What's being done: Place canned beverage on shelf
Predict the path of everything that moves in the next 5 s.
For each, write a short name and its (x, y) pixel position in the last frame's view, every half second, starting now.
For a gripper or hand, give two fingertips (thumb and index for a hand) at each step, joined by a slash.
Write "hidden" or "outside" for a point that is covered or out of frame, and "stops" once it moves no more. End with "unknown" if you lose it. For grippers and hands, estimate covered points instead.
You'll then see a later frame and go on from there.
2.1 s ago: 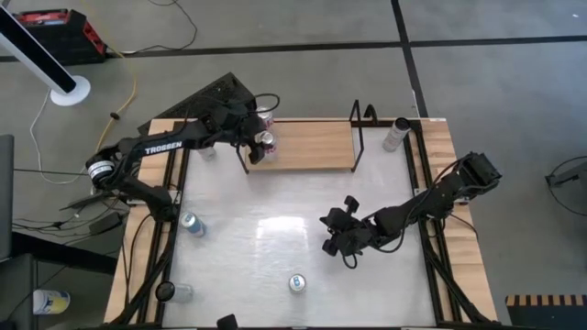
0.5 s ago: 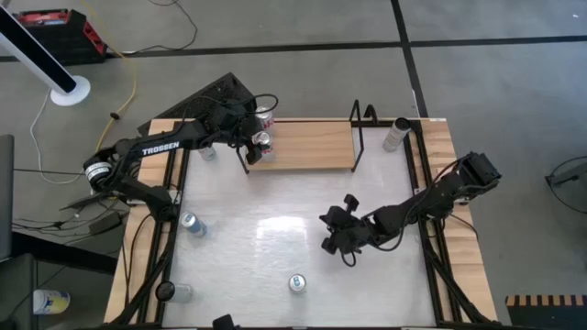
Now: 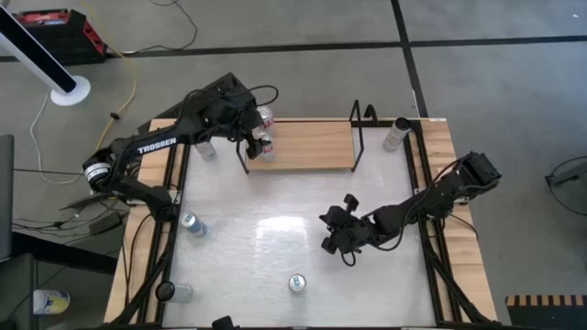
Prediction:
robot's left gripper: (265, 124)/(272, 141) (251, 126)/(257, 145) (206, 129)/(220, 146) (190, 124)/(207, 134) (201, 125)/(216, 135) (218, 151)/(224, 169) (234, 197)/(224, 219) (240, 201)/(232, 223) stops
robot's right gripper: (319, 217)/(320, 217) (317, 218)/(317, 217) (306, 215)/(307, 214) (306, 209)/(307, 207) (308, 210)/(309, 208) (297, 276)/(297, 273) (285, 296)/(283, 284) (294, 295)/(293, 271) stops

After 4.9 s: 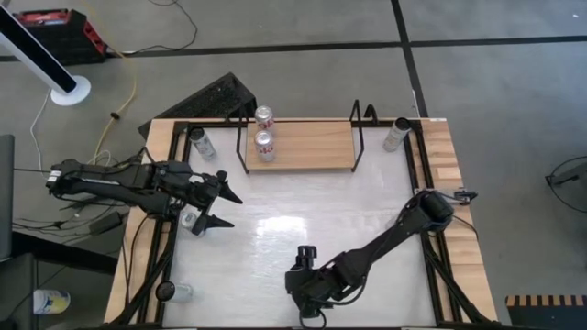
slim blue and silver can: hidden hidden (302, 244) (295, 160) (291, 129) (294, 123) (293, 118) (295, 122) stops
human hand: outside outside outside outside (321, 328)/(327, 320) (325, 327)/(329, 310) (326, 323)/(329, 304) stops
robot's left gripper: (243, 204)/(235, 226) (244, 205)/(236, 226) (244, 204)/(236, 226) (246, 196)/(239, 220) (248, 183)/(244, 207) stops
robot's right gripper: (293, 292)/(293, 268) (297, 285)/(297, 265) (291, 235)/(293, 216) (289, 151)/(296, 136) (289, 132)/(296, 119) (291, 123)/(298, 111) (291, 122)/(298, 110) (292, 122)/(298, 110) (292, 123)/(298, 111) (292, 124)/(298, 111) (289, 120)/(296, 106)

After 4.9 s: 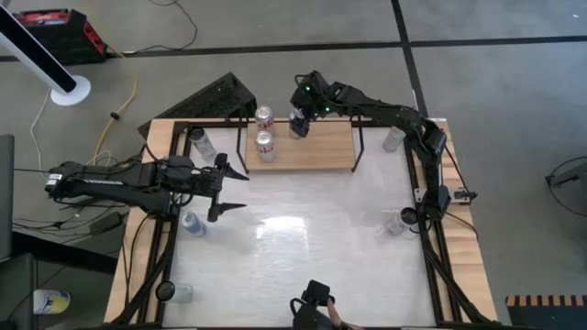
slim blue and silver can: (194, 225) (194, 225) (194, 225) (194, 225) (194, 225) (194, 225) (194, 225) (194, 225) (197, 226) (207, 229) (216, 232)
human hand: (326, 321)/(329, 299) (342, 328)/(348, 316) outside outside outside outside outside outside outside outside outside
robot's left gripper: (250, 180)/(247, 205) (250, 181)/(246, 205) (249, 182)/(246, 205) (249, 181)/(247, 205) (249, 181)/(246, 205) (242, 207)/(233, 229) (205, 203)/(206, 225) (193, 205)/(197, 225) (191, 207)/(195, 228) (189, 213)/(192, 231) (198, 221)/(199, 234)
robot's right gripper: (290, 122)/(296, 109) (302, 123)/(308, 109) (307, 134)/(308, 131) (303, 126)/(303, 126) (300, 129)/(300, 129) (295, 150)/(295, 149) (293, 190)/(293, 190) (300, 221)/(300, 220) (295, 231)/(295, 230) (294, 239)/(294, 239) (301, 234)/(301, 234)

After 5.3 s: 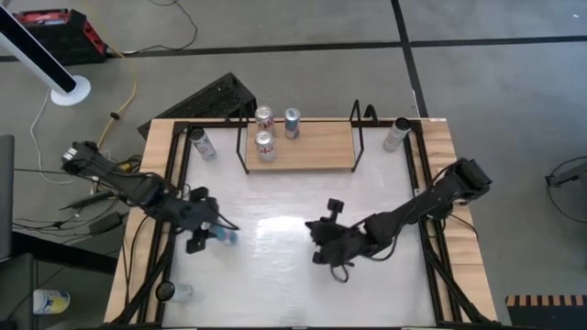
slim blue and silver can: (222, 234) (268, 181) (292, 151) (294, 145) stops
robot's left gripper: (219, 221)/(218, 235) (271, 176)/(269, 190) (294, 138)/(294, 150) (292, 135)/(293, 147) (291, 136)/(291, 148) (293, 136)/(293, 148) (296, 135)/(296, 150) (290, 130)/(291, 145) (291, 130)/(292, 146) (278, 141)/(279, 159) (258, 164)/(259, 183)
robot's right gripper: (306, 221)/(306, 220) (316, 213)/(316, 213) (322, 210)/(322, 210) (321, 210)/(322, 209) (321, 210)/(322, 209) (321, 210)/(322, 209) (322, 211)/(322, 210) (322, 211)/(322, 210) (322, 211)/(322, 210) (318, 204)/(318, 203) (303, 194)/(303, 193)

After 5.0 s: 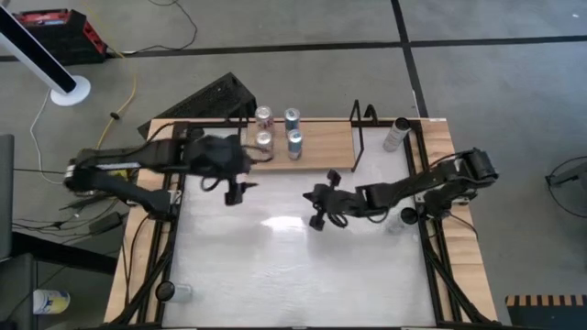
tall white can with black top: (203, 144) (203, 144) (203, 144) (203, 144) (203, 144) (203, 144) (203, 144) (203, 144) (205, 149) (207, 154) (223, 174)
robot's left gripper: (258, 164)/(259, 183) (236, 171)/(237, 189) (232, 175)/(232, 194) (232, 176)/(232, 195) (227, 161)/(232, 178) (206, 120)/(219, 130) (197, 121)/(212, 128) (194, 125)/(211, 135) (194, 134)/(210, 144) (197, 136)/(208, 143) (205, 161)/(215, 170)
robot's right gripper: (303, 194)/(303, 193) (306, 172)/(307, 171) (305, 151)/(305, 151) (296, 153)/(296, 152) (305, 165)/(306, 165) (315, 200)/(315, 199) (314, 224)/(314, 223) (309, 228)/(309, 227) stops

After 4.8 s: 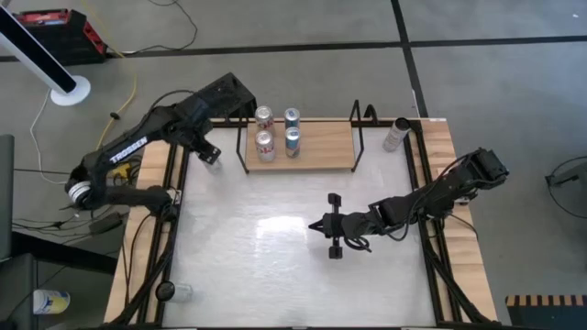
tall white can with black top: (208, 157) (244, 200) (282, 210) stops
robot's left gripper: (200, 148)/(210, 155) (231, 188)/(238, 199) (275, 199)/(280, 213) (284, 198)/(288, 213) (282, 193)/(288, 213) (264, 161)/(272, 184) (239, 180)/(242, 201) (248, 202)/(244, 223) (259, 202)/(258, 221) (268, 194)/(270, 212) (275, 203)/(275, 216)
robot's right gripper: (309, 228)/(309, 227) (309, 228)/(309, 227) (309, 228)/(309, 227) (311, 228)/(311, 227) (311, 227)/(311, 227) (311, 227)/(311, 227) (303, 224)/(303, 224) (293, 213)/(294, 209) (289, 223)/(293, 204) (286, 220)/(295, 203) (281, 219)/(291, 203)

